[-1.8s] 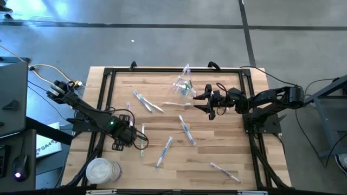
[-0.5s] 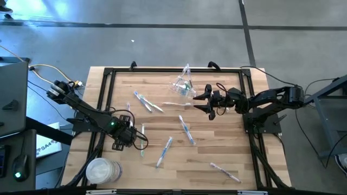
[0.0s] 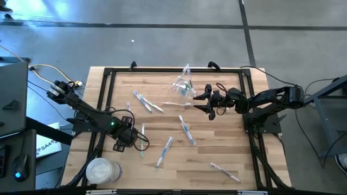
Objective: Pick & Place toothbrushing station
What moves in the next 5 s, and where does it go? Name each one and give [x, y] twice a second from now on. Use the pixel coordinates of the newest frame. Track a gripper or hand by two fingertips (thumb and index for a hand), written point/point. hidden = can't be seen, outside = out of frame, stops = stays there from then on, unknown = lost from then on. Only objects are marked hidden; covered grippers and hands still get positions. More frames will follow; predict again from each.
robot's left gripper: [130, 131]/[128, 141] [130, 131]/[128, 140] [130, 131]/[128, 139] [129, 134]/[128, 137] [131, 134]/[130, 137] [138, 126]/[137, 130] [148, 106]/[147, 110] [159, 94]/[157, 98] [172, 84]/[170, 88] [176, 85]/[174, 89] [178, 81]/[176, 83]
robot's right gripper: [194, 105]/[193, 99] [194, 106]/[193, 99] [194, 106]/[193, 99] [194, 106]/[193, 99] [194, 106]/[193, 99] [194, 106]/[193, 99] [194, 113]/[192, 106] [195, 120]/[192, 113] [198, 131]/[194, 124] [200, 138]/[196, 131] [200, 138]/[196, 132]

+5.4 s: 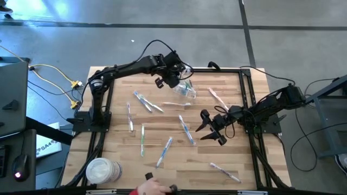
human hand: [155, 179]/[171, 190] [161, 178]/[176, 191] [164, 180]/[177, 193] [163, 180]/[177, 192] [168, 180]/[177, 192] [169, 180]/[176, 187] [164, 184]/[171, 190] outside outside outside outside
robot's left gripper: [178, 78]/[175, 80] [179, 81]/[176, 83] [179, 84]/[176, 86] [179, 85]/[176, 87] [179, 86]/[176, 87] [179, 86]/[176, 88] [181, 82]/[176, 85] [178, 80]/[174, 85] [161, 102]/[158, 107] [153, 103]/[151, 109] [140, 108]/[138, 113]
robot's right gripper: [200, 139]/[196, 132] [200, 138]/[196, 132] [200, 138]/[196, 132] [200, 139]/[196, 132] [200, 139]/[196, 132] [200, 139]/[196, 132] [200, 139]/[196, 132] [200, 139]/[196, 132] [192, 119]/[191, 111] [198, 110]/[199, 103] [198, 115]/[198, 108]

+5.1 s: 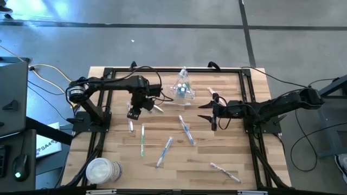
wrapped purple toothbrush: [130, 117] [130, 117] [130, 117] [130, 117] [130, 117] [130, 118] [128, 119] [131, 115] [147, 103] [164, 91] [167, 85]
robot's left gripper: [138, 109]/[136, 114] [135, 109]/[137, 114] [122, 111]/[127, 115] [125, 113]/[129, 116] [128, 114]/[133, 117] [126, 116]/[131, 119] [129, 117]/[129, 118] [132, 113]/[132, 113] [149, 96]/[149, 96] [168, 85]/[168, 85] [168, 76]/[168, 76]
robot's right gripper: [198, 115]/[198, 108] [198, 115]/[198, 108] [198, 117]/[198, 110] [198, 118]/[198, 111] [198, 118]/[198, 111] [198, 118]/[198, 111] [198, 118]/[198, 111] [198, 118]/[198, 111] [198, 119]/[198, 112] [198, 121]/[198, 114] [196, 122]/[196, 116]

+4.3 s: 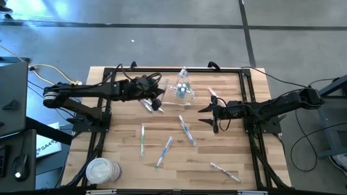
wrapped purple toothbrush: [163, 93] [166, 87] [168, 82] [171, 76] [171, 79] [171, 80] [171, 81] [173, 83] stops
robot's left gripper: [164, 89]/[164, 89] [169, 78]/[169, 78] [171, 77]/[171, 77] [170, 75]/[170, 75] [170, 79]/[170, 79] [170, 81]/[170, 81] [169, 81]/[170, 81] [169, 81]/[171, 84] [167, 78]/[169, 82] [167, 90]/[169, 94] [166, 96]/[167, 100]
robot's right gripper: [198, 119]/[198, 112] [198, 122]/[198, 115] [194, 122]/[193, 115] [193, 122]/[193, 115] [193, 122]/[193, 115] [193, 122]/[193, 115] [193, 122]/[193, 115] [193, 122]/[193, 115] [195, 120]/[195, 114] [201, 109]/[204, 104] [194, 122]/[195, 117]

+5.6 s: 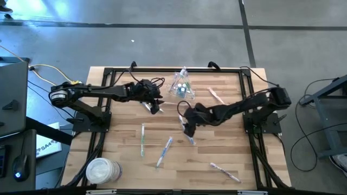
wrapped blue toothbrush: [187, 130] [187, 130] [187, 130] [192, 126] [199, 121] [209, 114] hidden [214, 100] [208, 94] [198, 88] [193, 83]
robot's right gripper: [184, 124]/[187, 117] [182, 124]/[186, 118] [181, 124]/[186, 117] [183, 122]/[185, 119] [187, 120]/[187, 119] [198, 107]/[198, 107] [213, 96]/[214, 95] [211, 99]/[211, 98] [207, 94]/[207, 93] [200, 83]/[200, 83] [191, 78]/[192, 78]

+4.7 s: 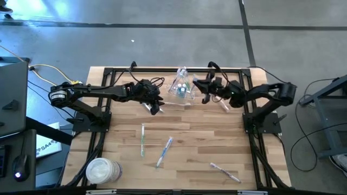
robot's left gripper: [163, 99]/[164, 103] [162, 100]/[163, 104] [163, 99]/[164, 103] [163, 99]/[164, 103] [163, 99]/[164, 103] [162, 99]/[164, 103] [162, 99]/[164, 103] [163, 98]/[165, 104] [170, 101]/[171, 111] stops
robot's right gripper: [193, 81]/[193, 81] [191, 79]/[191, 78] [191, 79]/[191, 78] [191, 80]/[191, 80] [191, 82]/[191, 82] [189, 84]/[192, 80] [188, 86]/[193, 79] [190, 90]/[193, 82] [192, 99]/[193, 89] [191, 98]/[194, 88] [192, 108]/[192, 96]

